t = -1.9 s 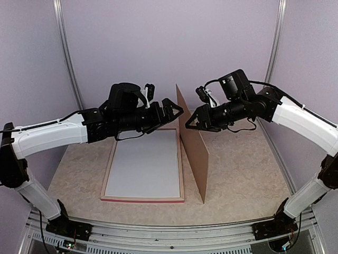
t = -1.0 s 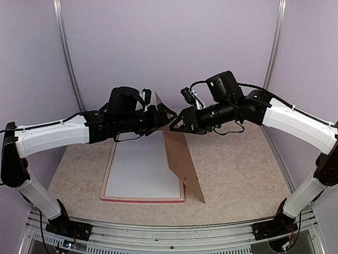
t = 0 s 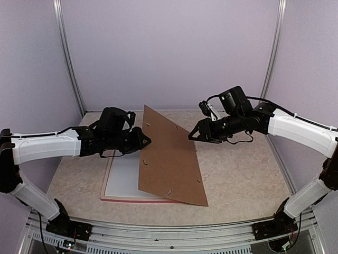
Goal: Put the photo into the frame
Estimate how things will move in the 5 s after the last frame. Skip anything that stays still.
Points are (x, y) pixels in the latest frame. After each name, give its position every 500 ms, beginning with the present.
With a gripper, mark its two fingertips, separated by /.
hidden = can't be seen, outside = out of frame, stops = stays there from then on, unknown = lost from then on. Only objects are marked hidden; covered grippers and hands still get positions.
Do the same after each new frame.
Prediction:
brown backing board: (170, 156) (160, 158) (138, 150) (137, 153) (140, 154) (141, 158) (143, 157) stops
robot's left gripper: (149, 141)/(150, 141) (139, 141)/(140, 140) (113, 133)/(113, 133) (110, 136)/(111, 136) (115, 138)/(115, 138) (117, 142)/(117, 141) (118, 141)/(118, 140) stops
robot's right gripper: (189, 137)/(198, 138) (200, 145)/(208, 146) (201, 145)/(209, 146) (199, 147)/(208, 148) (200, 151)/(209, 152) (201, 152)/(209, 153) stops

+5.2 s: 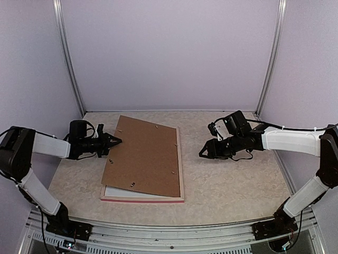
brown backing board: (144, 157) (144, 159) (145, 160) (145, 161) (145, 162) (146, 162) (155, 164) (164, 168) (169, 170) stops
wooden picture frame with red edge: (144, 164) (145, 164) (145, 164) (145, 164) (145, 164) (146, 164) (155, 166) (164, 169) (169, 172) stops
robot's left gripper: (120, 145)/(121, 141) (117, 151)/(123, 142) (117, 156)/(126, 148) (113, 156)/(126, 149) (107, 150)/(121, 145) (109, 155)/(124, 150) (119, 158)/(133, 154) (133, 165)/(148, 162) (130, 153)/(147, 150) stops
robot's right gripper: (200, 154)/(208, 155) (199, 154)/(208, 155) (199, 156)/(207, 157) (199, 158)/(207, 159) (199, 159)/(207, 159) (185, 158)/(196, 159) (179, 160)/(190, 160) (196, 167)/(209, 167) (194, 148)/(207, 143) (190, 154)/(202, 148) (191, 155)/(202, 150)

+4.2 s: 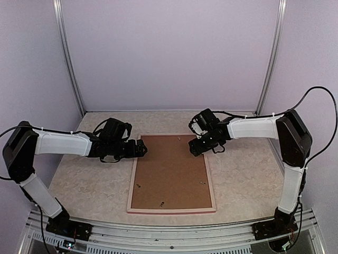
robot's left gripper: (129, 153)/(147, 150) (129, 153)/(147, 151) (127, 153)/(145, 151) (123, 151)/(142, 151) (122, 153)/(142, 153) (122, 154)/(141, 154) (123, 155)/(142, 155) (123, 155)/(142, 155) (123, 157)/(142, 157) (122, 159)/(141, 160) (124, 163)/(142, 163)
robot's right gripper: (191, 151)/(203, 146) (191, 154)/(203, 149) (190, 156)/(201, 151) (190, 157)/(200, 153) (194, 154)/(205, 150) (200, 150)/(211, 147) (196, 151)/(208, 149) (198, 153)/(207, 152) (201, 153)/(206, 152) stops

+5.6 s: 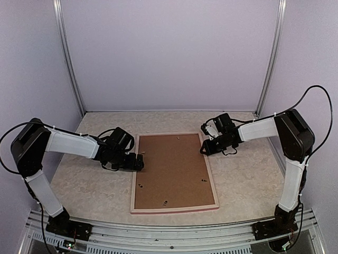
robot's left gripper: (125, 165)/(143, 166) (125, 165)/(144, 166) (125, 165)/(144, 166) (125, 165)/(144, 166) (128, 165)/(143, 166) (135, 166)/(140, 166) stops

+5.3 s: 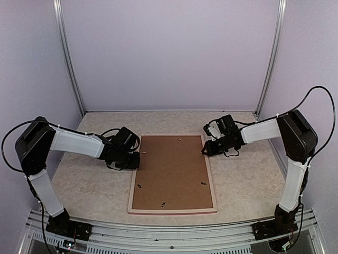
robot's left gripper: (135, 165)/(138, 165) (135, 165)/(138, 165) (135, 164)/(138, 164) (135, 164)/(138, 164) (135, 164)/(138, 164) (135, 164)/(137, 164) (135, 164)/(137, 164) (134, 163)/(137, 163) (134, 163)/(137, 163) (133, 161)/(145, 160) (134, 156)/(145, 155)
robot's right gripper: (203, 153)/(207, 152) (200, 155)/(207, 153) (205, 164)/(214, 162) (204, 183)/(215, 180) (202, 185)/(212, 182) (204, 182)/(211, 181) (205, 181)/(210, 181) (205, 180)/(209, 181) (205, 179)/(213, 180) (202, 174)/(210, 173) (203, 172)/(210, 172)

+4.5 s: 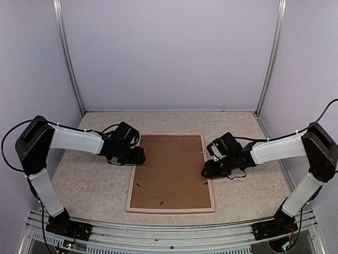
robot's left gripper: (133, 160)/(145, 159) (134, 156)/(145, 155) (135, 153)/(144, 153) (136, 150)/(143, 150) (136, 151)/(146, 151) (139, 149)/(147, 149) (139, 148)/(144, 147) (138, 148)/(144, 146) (138, 148)/(144, 146) (138, 147)/(143, 146) (137, 147)/(145, 144)

